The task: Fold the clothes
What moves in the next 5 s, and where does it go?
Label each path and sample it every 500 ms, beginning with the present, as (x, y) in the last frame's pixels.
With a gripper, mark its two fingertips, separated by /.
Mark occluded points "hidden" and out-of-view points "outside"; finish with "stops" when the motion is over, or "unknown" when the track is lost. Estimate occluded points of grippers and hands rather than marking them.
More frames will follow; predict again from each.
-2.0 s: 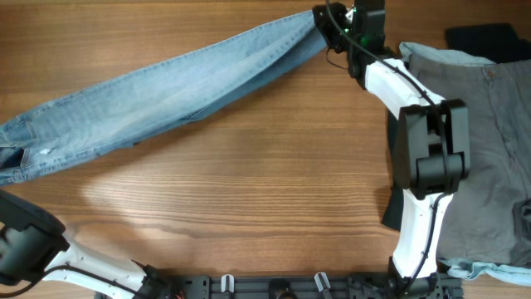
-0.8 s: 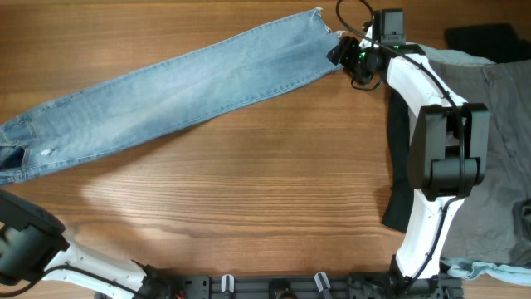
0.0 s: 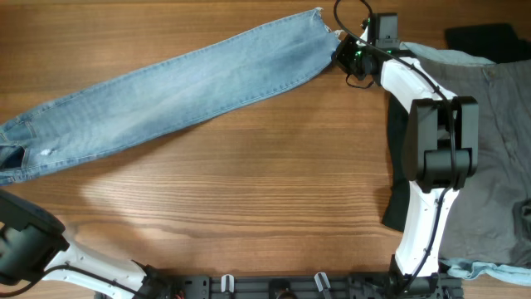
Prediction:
light blue jeans: (168, 98) (158, 98) (159, 97) (155, 101) (148, 109) (153, 105) (157, 107) (159, 114) (162, 111) (171, 110) (171, 110)
robot's right gripper: (333, 55)/(333, 55) (321, 14)/(322, 14) (328, 5)/(328, 6) outside (341, 1)/(341, 2) (338, 2)/(338, 2) (348, 2)/(348, 2) (348, 2)/(348, 3) (337, 3)/(337, 4) (310, 10)/(326, 36) outside

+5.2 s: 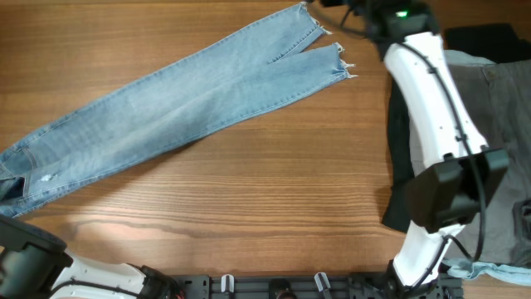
light blue jeans: (171, 110) (171, 110) (173, 123) (178, 139) (178, 139) (178, 139) (178, 140) (178, 140) (176, 139) (170, 136) (168, 133)
robot's right gripper: outside (291, 29)/(296, 29) (315, 71)/(316, 71) (354, 64)/(367, 71) (363, 124)/(377, 134) (359, 132)/(364, 137) (361, 126)/(369, 133) (363, 135)/(368, 139) (371, 131)/(372, 131) (360, 73)/(360, 73) (342, 69)/(342, 70)

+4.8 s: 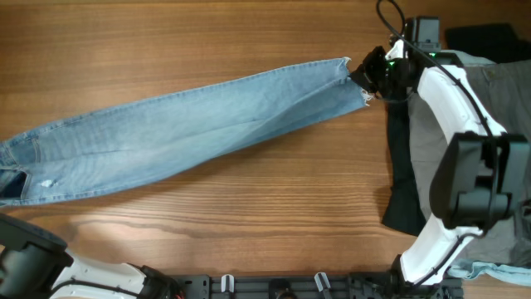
robot's left gripper: outside outside outside outside outside outside/(0, 159) outside (78, 187)/(78, 187) (26, 129)/(26, 129) (9, 186)/(11, 173) (24, 117)/(35, 110)
robot's right gripper: (351, 75)/(351, 75) (332, 71)/(332, 71) (337, 63)/(337, 63) (333, 49)/(347, 69) (324, 58)/(337, 69) (324, 57)/(338, 69) (323, 58)/(337, 70) (323, 59)/(337, 72) (323, 60)/(337, 73) (329, 71)/(346, 81) (340, 38)/(371, 39)

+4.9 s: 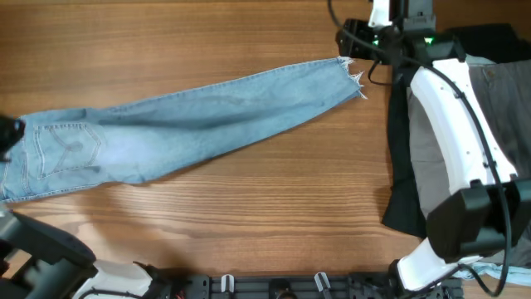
light blue jeans: (168, 130) (168, 130) (177, 129) (181, 128) (181, 128) (181, 128) (181, 128) (181, 128) (181, 128) (190, 123) (190, 123)
robot's left gripper: (14, 130)/(22, 122) (56, 131)/(79, 120) (58, 135)/(81, 124) (50, 137)/(77, 124) (47, 141)/(74, 127) (47, 141)/(74, 127) (47, 141)/(74, 127) (46, 141)/(75, 126) (46, 141)/(75, 126) (45, 142)/(76, 126) (1, 168)/(32, 145)
robot's right gripper: (338, 36)/(363, 38) (345, 74)/(367, 76) (345, 87)/(345, 87) (351, 67)/(351, 67) (352, 70)/(366, 74) (351, 60)/(351, 60) (357, 11)/(359, 11) (362, 72)/(376, 74) (357, 55)/(357, 55) (371, 41)/(387, 44) (364, 49)/(380, 54)

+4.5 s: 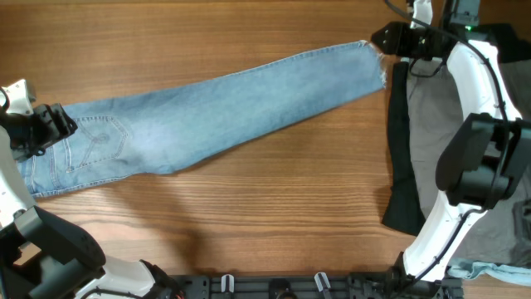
light blue jeans: (190, 123) (190, 123) (190, 123) (184, 122) (168, 119) (164, 128) (163, 134) (164, 139) (168, 152) (168, 159) (166, 160)
robot's left gripper: (45, 142)/(76, 126) (1, 168)/(32, 145) outside/(10, 119) (26, 120)/(42, 112) outside outside outside/(1, 177) (13, 178)/(14, 176) outside outside outside
robot's right gripper: (371, 41)/(387, 44) (364, 49)/(380, 54) (318, 61)/(335, 66) (318, 62)/(335, 69) (325, 63)/(340, 69) (340, 55)/(358, 61) (338, 53)/(359, 56) (328, 66)/(330, 67) stops

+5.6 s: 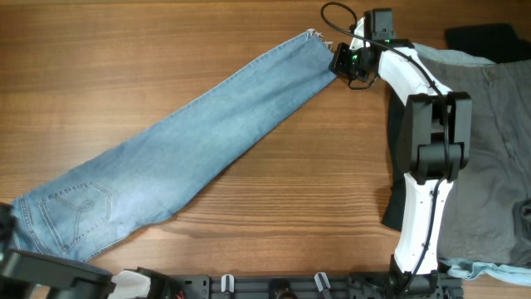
light blue jeans: (166, 160) (166, 160) (169, 160) (192, 153) (223, 144) (219, 137) (205, 130) (200, 130) (179, 131) stops
robot's left gripper: (15, 224)/(16, 222) (20, 296)/(19, 282) (12, 205)/(21, 185) (39, 181)/(53, 163) (71, 176)/(72, 176) (80, 187)/(81, 184) (39, 116)/(43, 110) (114, 170)/(121, 161) (40, 159)/(41, 155) (23, 147)/(34, 127) (16, 137)/(37, 113)
robot's right gripper: (331, 68)/(334, 69) (331, 68)/(334, 70) (327, 60)/(330, 61) (323, 75)/(323, 75) (364, 70)/(370, 73) (343, 59)/(350, 61) (312, 67)/(319, 68) (314, 68)/(322, 69) (317, 70)/(332, 72) (373, 71)/(393, 77) (342, 85)/(344, 86)

